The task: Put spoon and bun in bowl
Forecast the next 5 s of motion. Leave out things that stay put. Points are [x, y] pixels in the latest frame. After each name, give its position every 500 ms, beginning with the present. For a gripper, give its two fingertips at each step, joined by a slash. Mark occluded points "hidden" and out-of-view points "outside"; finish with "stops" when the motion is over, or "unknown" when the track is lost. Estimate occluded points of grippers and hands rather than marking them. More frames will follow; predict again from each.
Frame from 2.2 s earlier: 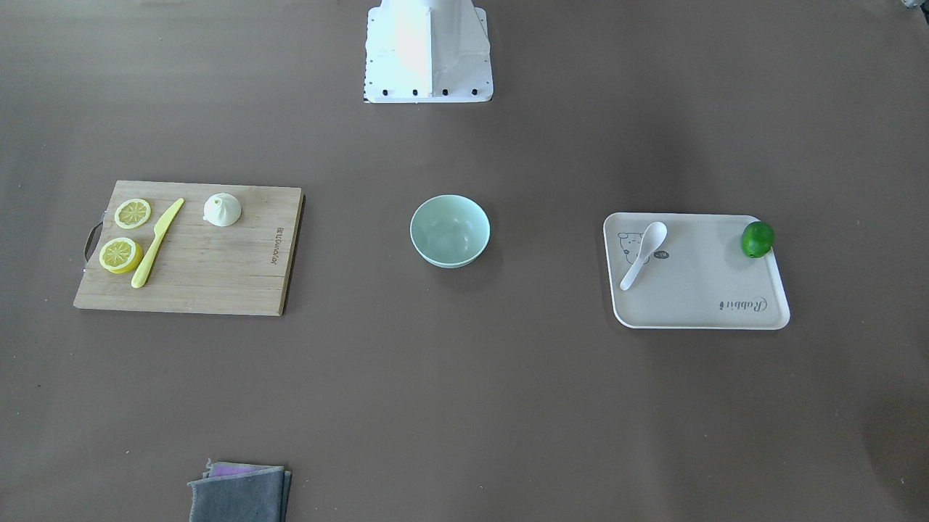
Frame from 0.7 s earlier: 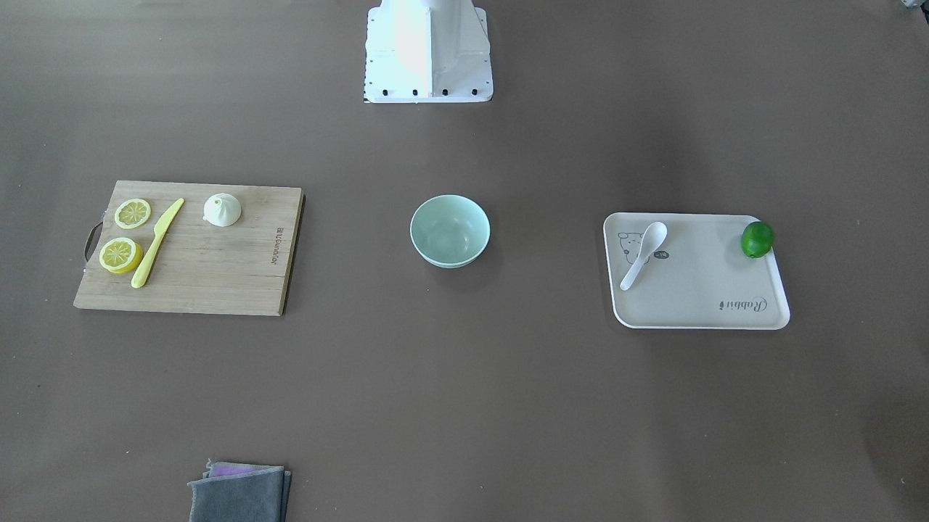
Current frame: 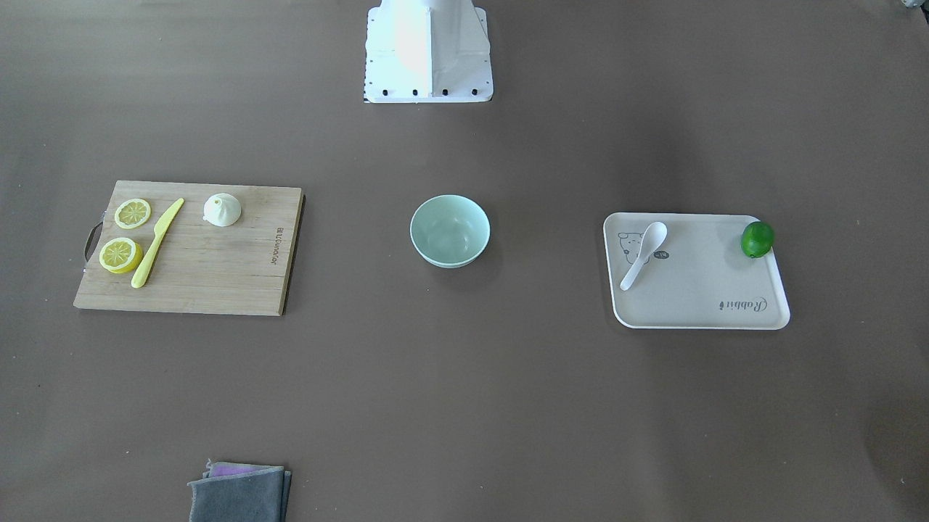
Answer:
robot's left gripper: outside outside outside outside/[903, 205] [845, 244]/[787, 219] [731, 261]/[681, 232] [678, 276]/[633, 249] [660, 274]/[619, 249] [653, 273]/[622, 254] stops
robot's right gripper: outside outside outside outside outside outside outside outside outside [3, 220]/outside [13, 220]/outside

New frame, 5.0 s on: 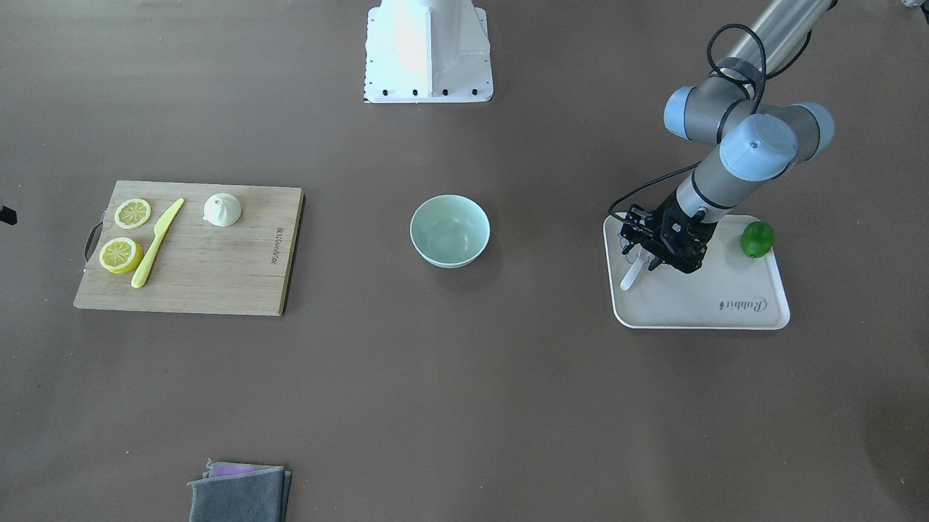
white spoon: [644, 254] [642, 253] [637, 253] [610, 258] [582, 264] [557, 267] [539, 263] [509, 256] [478, 248] [458, 245] [455, 247]
white bun: [222, 209] [222, 209] [222, 209] [222, 209] [222, 209] [222, 209] [223, 208] [227, 205] [232, 201] [249, 196] [289, 189]
robot's left gripper: [647, 272]/[621, 256] [639, 268]/[628, 261] [636, 262]/[629, 257] [633, 259]/[625, 255] [591, 263]/[582, 260] [551, 264]/[542, 261] [539, 262]/[530, 259] [512, 259]/[502, 257] [468, 245]/[459, 243] [454, 248]/[445, 245] [488, 255]/[439, 240]
robot's right gripper: [14, 220]/outside [24, 221]/outside [38, 223]/outside [131, 235]/[74, 252] [221, 217]/[166, 225] [246, 210]/[196, 215] [242, 208]/[207, 211] [238, 202]/[227, 203] [237, 197]/[226, 199] [245, 195]/[237, 197] [282, 191]/[275, 192]

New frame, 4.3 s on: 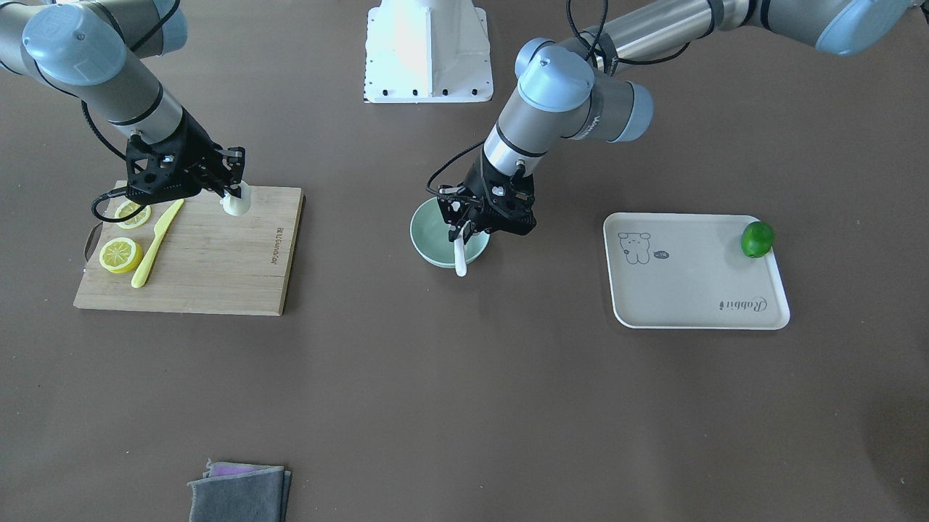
white bun: [235, 199] [275, 192] [320, 185] [368, 196] [414, 210] [442, 224] [452, 232] [443, 231] stops
robot's left gripper: [456, 245]/[447, 243] [466, 250]/[432, 240] [571, 280]/[518, 261] [710, 292]/[651, 277] [818, 291]/[755, 279] [861, 280]/[797, 273] [889, 280]/[822, 273] [891, 277]/[824, 269] [906, 269]/[838, 258] outside/[867, 241] outside
robot's right gripper: [239, 197]/[232, 198] [264, 193]/[256, 195] [323, 183]/[315, 185] [386, 195]/[378, 197] [421, 210]/[413, 212] [452, 223]/[444, 225] [471, 226]/[444, 231] [446, 198]/[390, 208] [302, 214]/[241, 224] [116, 246]/[48, 247] outside

